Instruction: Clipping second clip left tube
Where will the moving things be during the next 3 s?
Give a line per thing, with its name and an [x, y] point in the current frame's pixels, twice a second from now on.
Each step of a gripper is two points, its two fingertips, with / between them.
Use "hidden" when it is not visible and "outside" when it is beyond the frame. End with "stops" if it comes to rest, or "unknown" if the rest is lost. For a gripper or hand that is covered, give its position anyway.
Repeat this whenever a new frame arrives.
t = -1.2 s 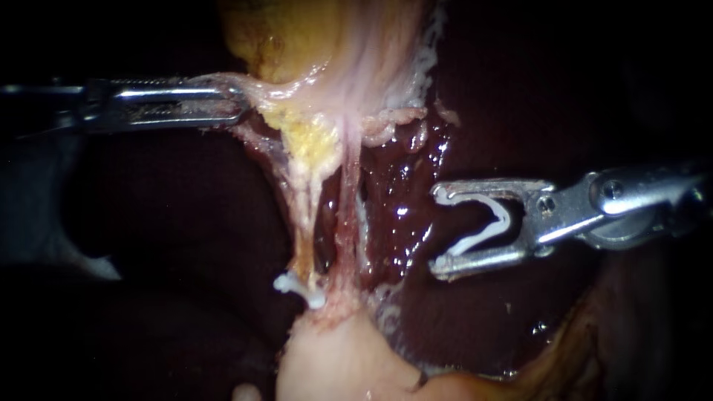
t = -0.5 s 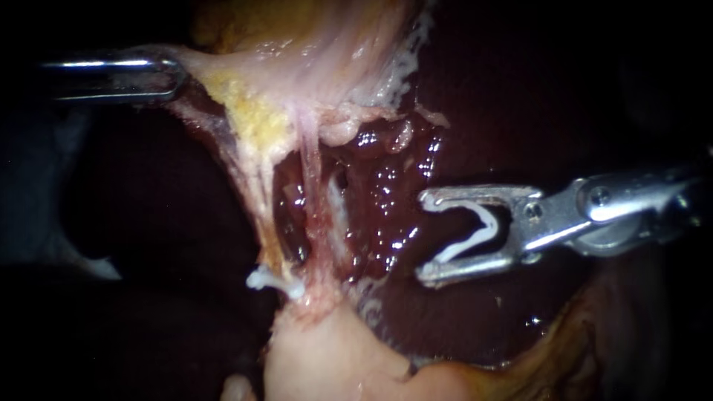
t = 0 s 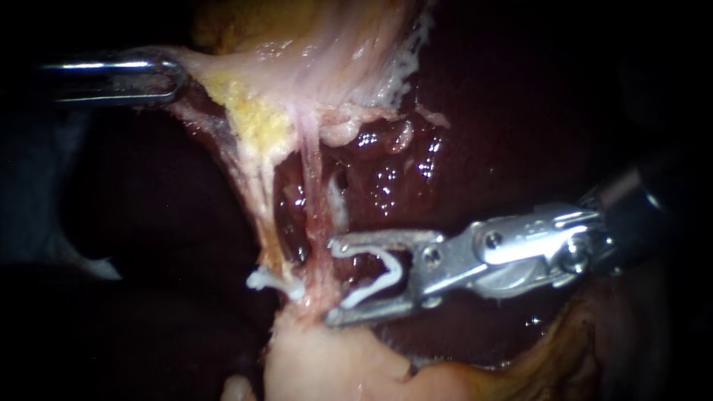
white surgical clip: [372, 271] [328, 260] [291, 264] [272, 281] [263, 301] [253, 326] [239, 317]
gallbladder with ducts: [292, 98] [292, 98] [292, 98] [292, 100] [290, 106] [287, 114] [287, 114]
right gripper: [331, 244]/[326, 319] [290, 234]/[286, 302] [252, 239]/[251, 308] [232, 256]/[232, 325] [222, 279]/[223, 342] [211, 309]/[212, 363] [204, 313]/[204, 327]

